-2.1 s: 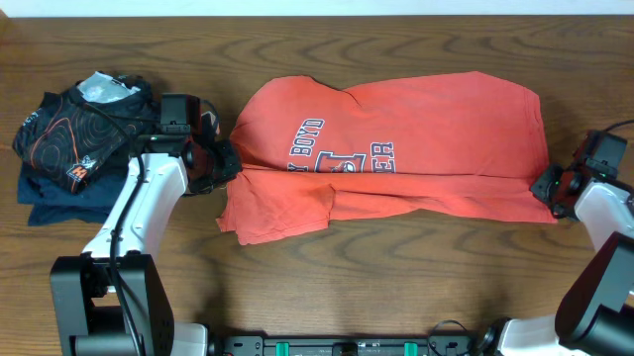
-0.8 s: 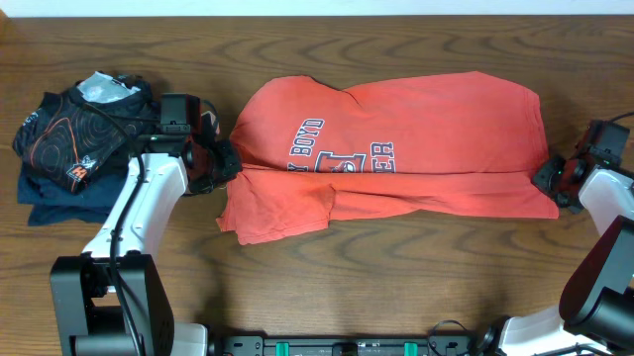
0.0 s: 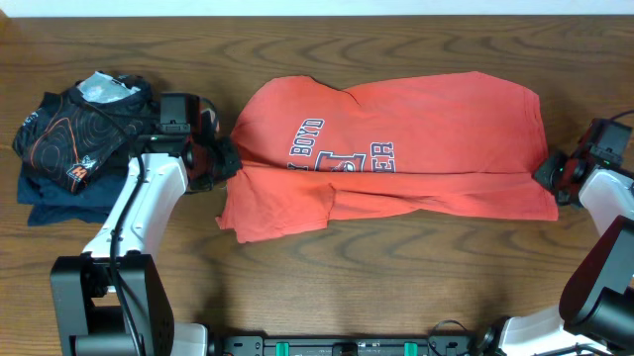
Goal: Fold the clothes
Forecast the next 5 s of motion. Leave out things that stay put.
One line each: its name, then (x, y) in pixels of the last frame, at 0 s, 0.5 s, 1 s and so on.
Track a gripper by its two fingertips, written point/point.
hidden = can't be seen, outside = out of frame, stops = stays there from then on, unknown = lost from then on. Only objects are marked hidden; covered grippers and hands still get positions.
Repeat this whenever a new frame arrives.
robot's left gripper: (235, 165)/(236, 164) (234, 147)/(235, 146) (229, 149)/(241, 143) (248, 174)/(264, 167) (301, 182)/(319, 183) (305, 195)/(327, 196) (318, 190)/(337, 192) (321, 173)/(322, 174) (314, 153)/(328, 155) (260, 173)/(275, 172) (248, 190)/(263, 188)
robot's right gripper: (553, 177)/(553, 177) (553, 156)/(553, 156) (557, 147)/(557, 147) (543, 152)/(548, 156) (536, 188)/(539, 190) (539, 193)/(542, 196) (538, 193)/(543, 196) (538, 193)/(543, 196) (538, 193)/(543, 196) (537, 196)/(542, 199) (542, 201)/(547, 203)

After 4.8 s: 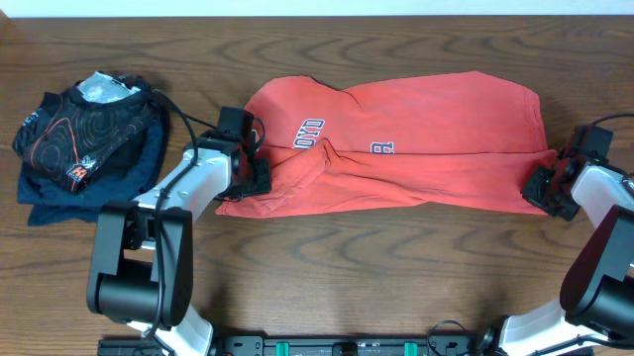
red printed t-shirt: (390, 147) (390, 156) (385, 176) stops
robot's left gripper: (251, 188)/(265, 186) (241, 203)/(256, 200) (236, 230)/(251, 227) (220, 131)/(254, 126) (246, 93)/(277, 89) (261, 118)/(286, 114) (266, 128)/(291, 123) (279, 125)/(280, 125) (271, 109)/(273, 109) (271, 118)/(273, 118) (271, 119)/(273, 118)
robot's right gripper: (537, 198)/(542, 201) (553, 206)/(558, 209) (553, 218)/(559, 221) (554, 164)/(568, 172) (525, 163)/(539, 170) (524, 164)/(538, 171) (524, 164)/(539, 171) (526, 162)/(539, 168) (533, 115)/(552, 121) (512, 109)/(532, 115) (505, 107)/(520, 113)

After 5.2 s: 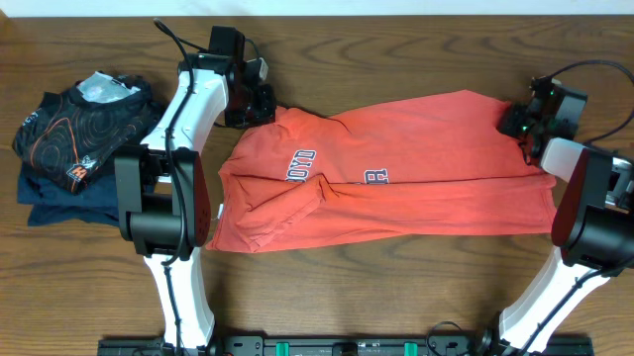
red printed t-shirt: (385, 175) (389, 178) (389, 183) (389, 181) (389, 181) (389, 182) (381, 190) (376, 202) (377, 208) stops
robot's left gripper: (271, 119)/(274, 118) (270, 135)/(272, 135) (268, 134)/(270, 133) (268, 133)/(270, 133) (268, 133)/(270, 133) (269, 130)/(270, 130) (264, 138)/(265, 137) (258, 176)/(259, 175) (263, 208)/(264, 208) (247, 215)/(257, 214) (283, 166)/(303, 163)
robot's right gripper: (509, 110)/(509, 110) (534, 131)/(546, 137) (545, 107)/(565, 118) (514, 97)/(535, 106) (514, 110)/(529, 116) (522, 115)/(522, 115) (543, 134)/(543, 134) (554, 174)/(554, 174) (553, 184)/(554, 184) (550, 188)/(558, 191) (545, 188)/(560, 192)

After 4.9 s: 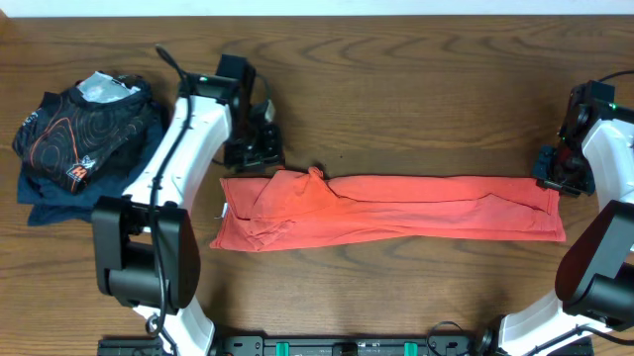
robot's left gripper: (270, 169)/(290, 165) (305, 174)/(326, 170) (312, 174)/(313, 173) (336, 184)/(337, 184) (358, 207)/(369, 210) (306, 198)/(317, 200) (281, 217)/(303, 218) (289, 210)/(290, 210) (259, 187)/(264, 186) (258, 201)/(268, 199) (274, 232)/(293, 231)

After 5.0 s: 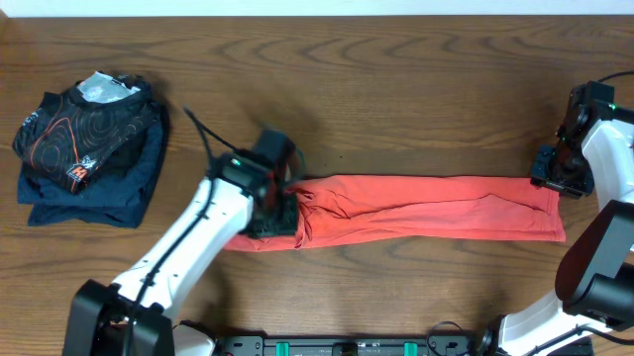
robot's left gripper: (274, 232)/(293, 231) (292, 237)/(313, 238) (343, 212)/(344, 212) (351, 198)/(352, 198) (363, 182)/(369, 183) (316, 172)/(328, 172) (294, 201)/(304, 199) (285, 202)/(301, 198) (264, 192)/(287, 187) stops
robot's right gripper: (540, 186)/(559, 193) (538, 186)/(557, 193) (537, 186)/(557, 193) (537, 187)/(557, 194) (537, 187)/(557, 194) (537, 187)/(557, 194) (536, 188)/(556, 195) (533, 189)/(555, 197) (531, 199)/(562, 212) (527, 208)/(554, 220) (538, 211)/(543, 213)

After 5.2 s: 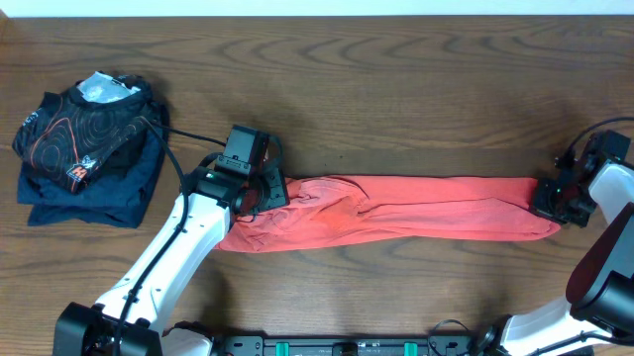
red printed t-shirt: (376, 211) (394, 208) (380, 209) (369, 210) (362, 211) (357, 213) (352, 217) stops
robot's right gripper: (541, 212)/(541, 212) (579, 187)/(579, 187) (504, 180)/(504, 180) (451, 195)/(454, 195) (435, 195)/(439, 195) (425, 201)/(429, 201) (415, 212)/(425, 210) (452, 191)/(464, 191) (397, 217)/(410, 214) (380, 215)/(390, 211) (449, 176)/(461, 175)

